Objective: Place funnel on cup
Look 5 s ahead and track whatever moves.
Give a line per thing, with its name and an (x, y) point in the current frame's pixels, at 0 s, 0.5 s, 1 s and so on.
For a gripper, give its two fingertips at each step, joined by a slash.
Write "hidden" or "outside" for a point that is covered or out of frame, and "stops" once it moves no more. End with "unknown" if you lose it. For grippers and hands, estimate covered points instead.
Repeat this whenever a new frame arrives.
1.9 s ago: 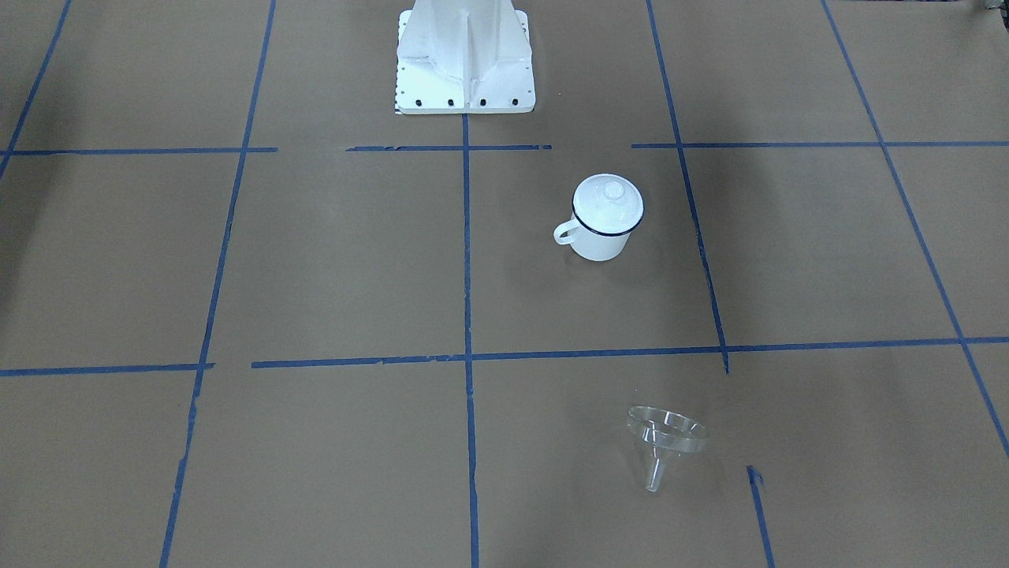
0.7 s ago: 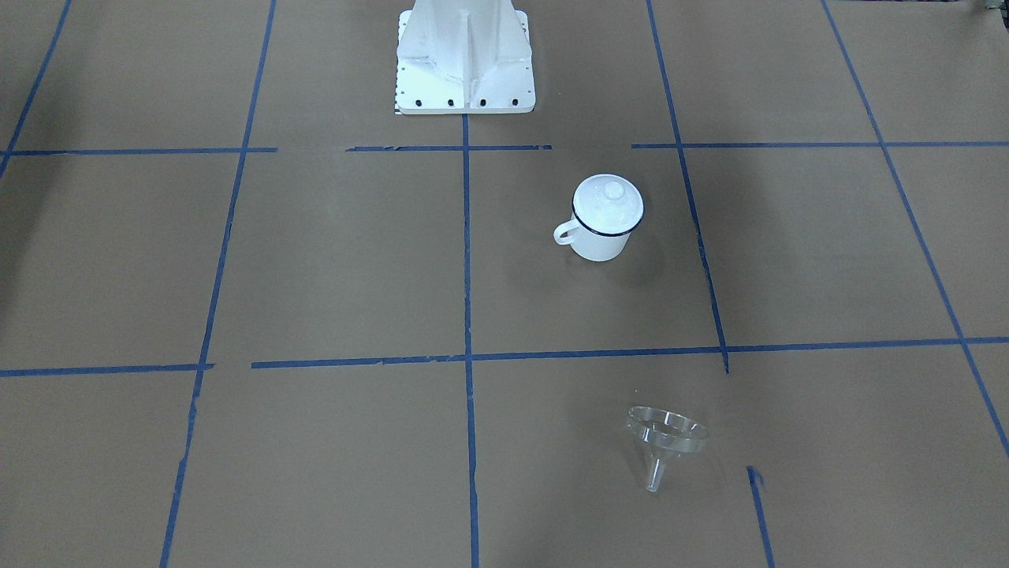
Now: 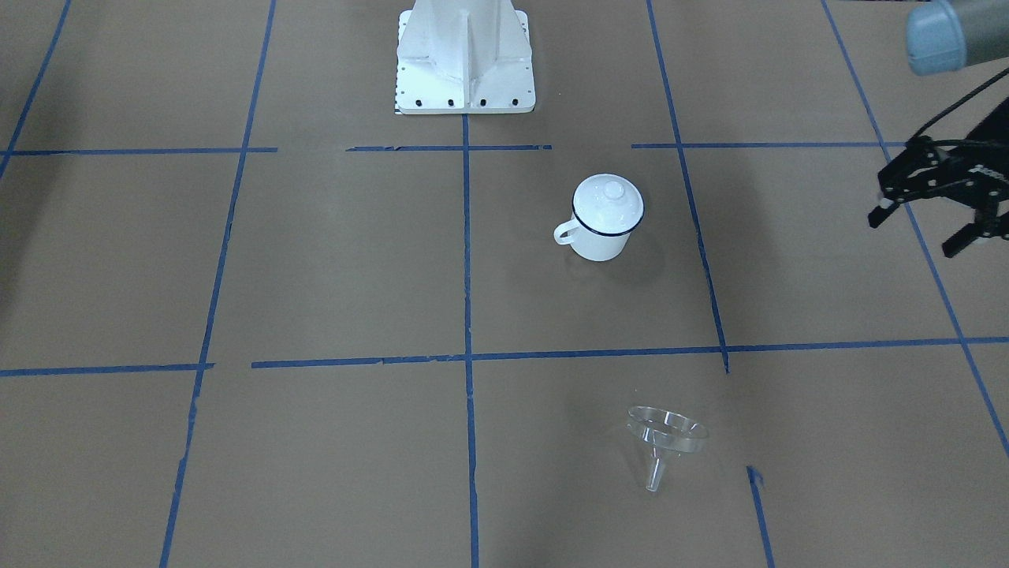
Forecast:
white round lid: (607, 204) (607, 204) (607, 204) (607, 204) (607, 204) (607, 203) (608, 202) (608, 201) (628, 201) (653, 202) (677, 203)
robot's left gripper: (944, 252)/(874, 224) (764, 216)/(704, 201) (664, 194)/(607, 188) (642, 191)/(590, 190) (638, 196)/(593, 195) (631, 196)/(595, 195) (629, 194)/(594, 194) (628, 188)/(606, 187) (712, 155)/(688, 151) (719, 173)/(698, 168) (695, 196)/(675, 193)

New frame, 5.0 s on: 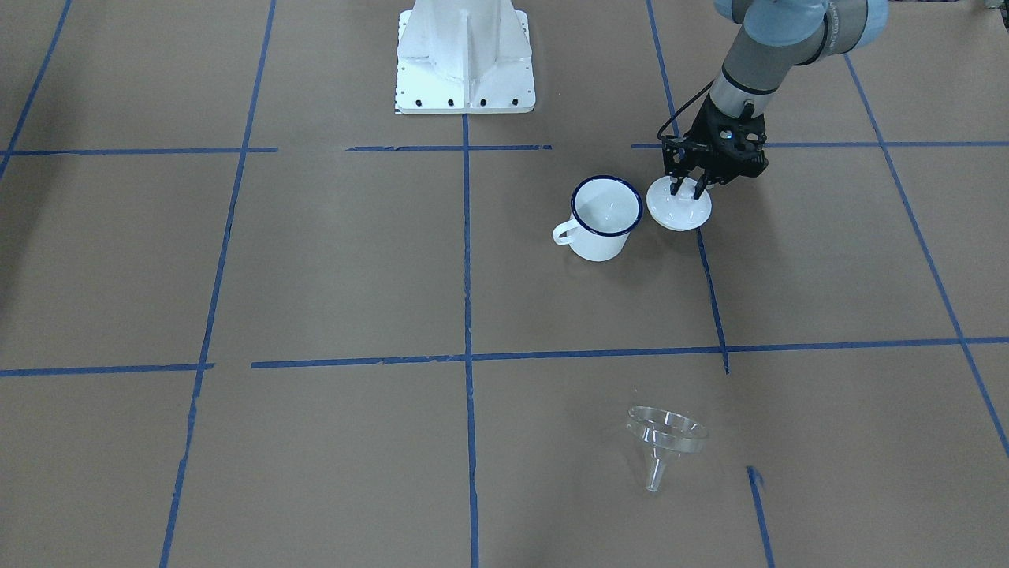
clear funnel: (664, 440) (664, 440) (664, 440) (664, 440) (664, 440) (664, 440) (664, 440) (664, 440) (664, 440) (656, 420) (633, 366)
robot's left gripper: (694, 197)/(674, 193) (687, 203)/(668, 199) (686, 206)/(667, 201) (706, 205)/(657, 194) (744, 223)/(691, 216) (697, 313)/(671, 325) (664, 385)/(647, 406) (666, 400)/(650, 422) (670, 422)/(657, 445) (667, 442)/(662, 450) (607, 339)/(605, 339)

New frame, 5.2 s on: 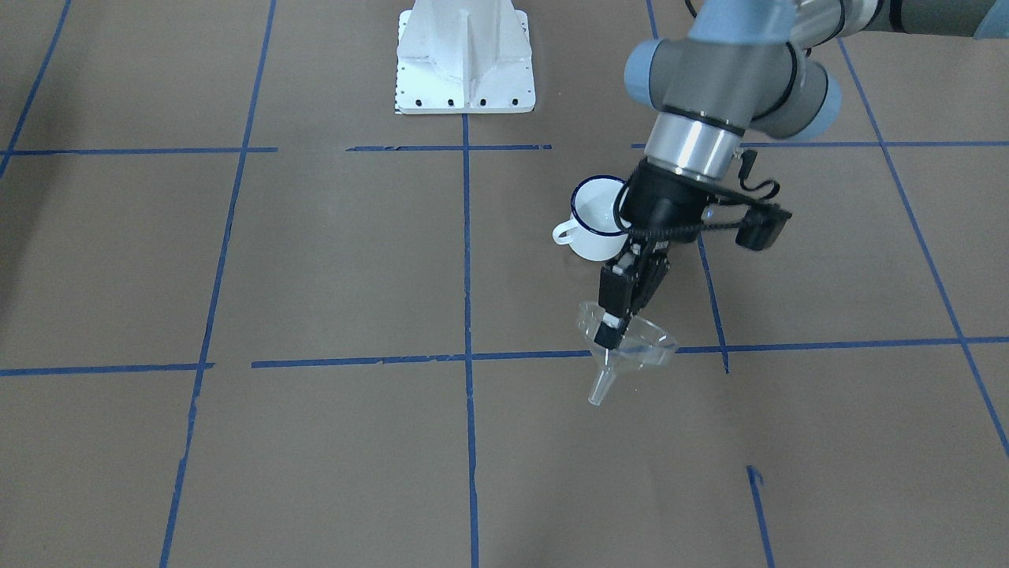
clear funnel: (624, 346) (620, 304) (630, 250) (642, 193) (639, 178) (625, 193) (614, 200) stops
robot's left gripper: (602, 303)/(601, 304) (601, 291)/(600, 292) (602, 278)/(600, 279) (612, 202)/(609, 203) (600, 176)/(597, 177) (582, 201)/(579, 202) (578, 206)/(576, 206) (590, 202)/(564, 205) (682, 212)/(621, 202) (968, 233)/(897, 214) outside

